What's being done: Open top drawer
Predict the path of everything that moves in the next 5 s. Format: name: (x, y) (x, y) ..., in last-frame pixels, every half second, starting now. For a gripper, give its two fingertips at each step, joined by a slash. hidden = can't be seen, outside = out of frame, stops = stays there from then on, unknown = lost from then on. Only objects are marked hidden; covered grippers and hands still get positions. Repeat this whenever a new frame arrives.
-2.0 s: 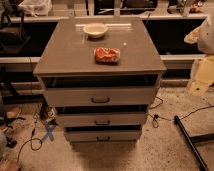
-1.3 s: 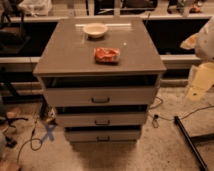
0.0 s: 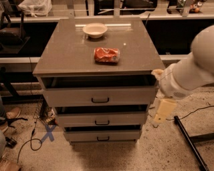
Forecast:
robot gripper with yellow fingers: (152, 72)/(155, 123) (148, 74)/(151, 123) (144, 76)/(144, 122) (141, 78)/(141, 120) (140, 79)/(138, 118) (136, 81)/(134, 116) (132, 83)/(130, 113) (131, 86)/(129, 106) (130, 91)/(129, 99) stops

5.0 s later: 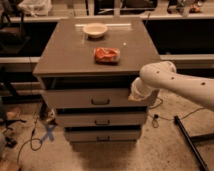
gray drawer with black handle: (100, 93) (100, 93) (100, 92) (100, 92) (100, 92) (100, 93) (100, 96) stops
robot gripper with yellow fingers: (130, 91)/(129, 99) (131, 88)/(129, 103) (130, 82)/(130, 111) (129, 79)/(131, 115) (127, 81)/(129, 110) (127, 85)/(127, 105) (128, 91)/(128, 105) (129, 93)/(129, 106) (129, 92)/(129, 108) (129, 91)/(129, 110) (129, 89)/(130, 113)

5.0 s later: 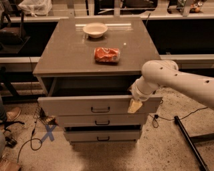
gray drawer with black handle: (100, 97) (100, 97) (100, 97) (100, 98) (100, 102) (100, 106) (100, 107) stops
robot gripper with yellow fingers: (129, 89)/(130, 113) (130, 84)/(132, 120) (131, 89)/(133, 121) (131, 95)/(133, 120) (132, 103)/(133, 119) (132, 109)/(134, 120) (132, 110)/(134, 122) (134, 111)/(135, 124) (135, 112)/(136, 125) (135, 112)/(136, 125) (137, 105)/(139, 132)

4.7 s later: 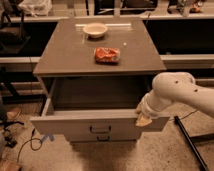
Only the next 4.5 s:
gray drawer with black handle: (100, 108) (100, 108) (100, 108) (100, 109) (100, 114) (100, 117) (100, 118) (100, 118) (100, 117) (100, 116)
robot gripper with yellow fingers: (136, 112)/(137, 125) (138, 102)/(141, 135) (139, 105)/(142, 135) (141, 112)/(142, 131) (147, 121)/(148, 135) (150, 126)/(151, 141) (151, 129)/(152, 143) (150, 128)/(153, 146) (150, 123)/(154, 153) (150, 119)/(155, 158)

